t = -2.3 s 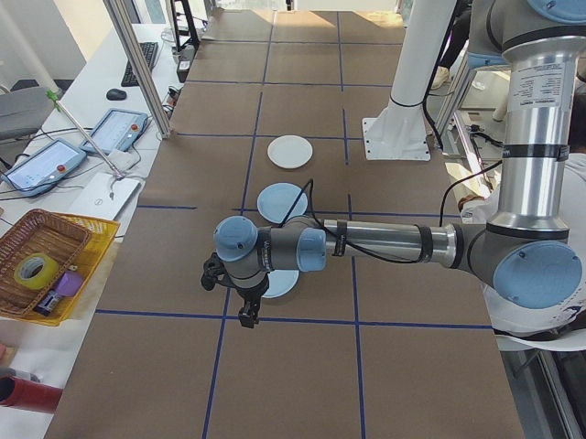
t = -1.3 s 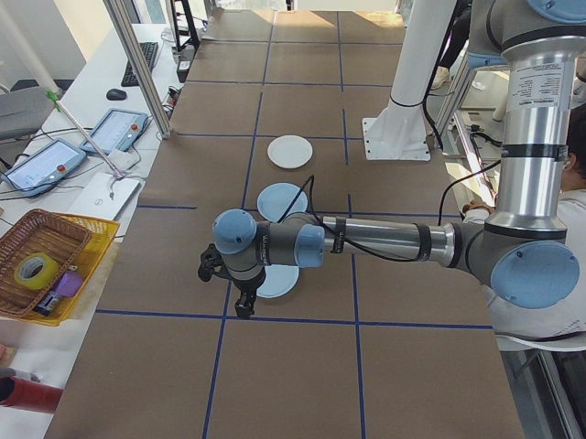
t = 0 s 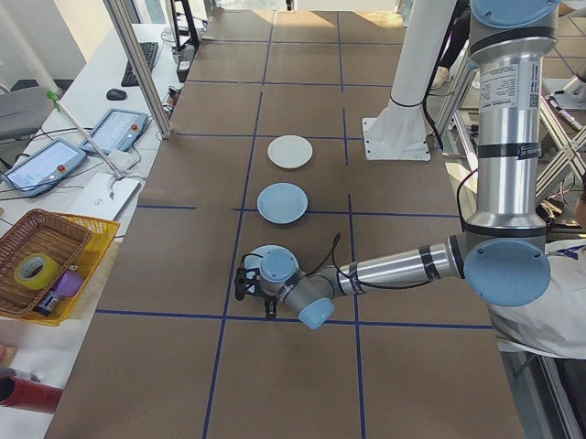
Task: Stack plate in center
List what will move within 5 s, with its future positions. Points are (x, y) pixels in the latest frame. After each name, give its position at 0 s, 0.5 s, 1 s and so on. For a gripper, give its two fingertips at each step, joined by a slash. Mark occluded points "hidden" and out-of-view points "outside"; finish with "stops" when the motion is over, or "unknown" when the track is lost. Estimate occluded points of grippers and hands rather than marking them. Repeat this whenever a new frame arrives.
light blue plate: (271, 268) (273, 263) (276, 258) (277, 250) (277, 231) (277, 212) (278, 201) stops
robot gripper: (267, 317)/(274, 318) (268, 310)/(275, 310) (269, 302)/(276, 303) (271, 290)/(278, 290) (276, 267)/(282, 268) (280, 245)/(286, 245) (284, 227)/(290, 227) (288, 214)/(294, 215) (294, 196)/(300, 197) (300, 178)/(306, 178) (302, 173)/(307, 173)

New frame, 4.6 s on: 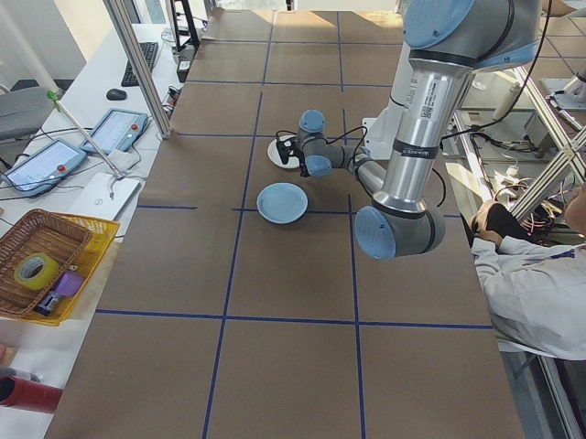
white plate: (289, 152) (289, 152) (290, 153) (290, 155) (291, 156) (283, 178) (282, 188) (282, 196) (282, 202) stops
robot gripper: (301, 176)/(307, 176) (302, 172)/(307, 172) (300, 173)/(305, 173) (296, 177)/(301, 177) (292, 180)/(298, 181) (282, 205)/(289, 206) (277, 216)/(284, 217) (273, 225)/(279, 226) (267, 239)/(274, 240) (257, 276)/(264, 278) (250, 304)/(257, 307)

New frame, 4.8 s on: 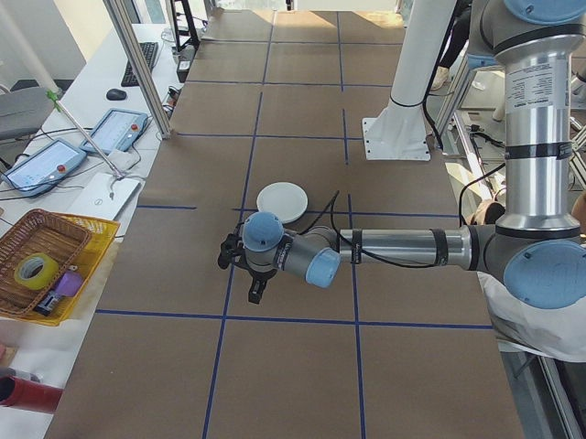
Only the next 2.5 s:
robot gripper: (250, 301)/(257, 304) (250, 311)/(258, 314) (250, 321)/(258, 324) (250, 328)/(258, 331) stops

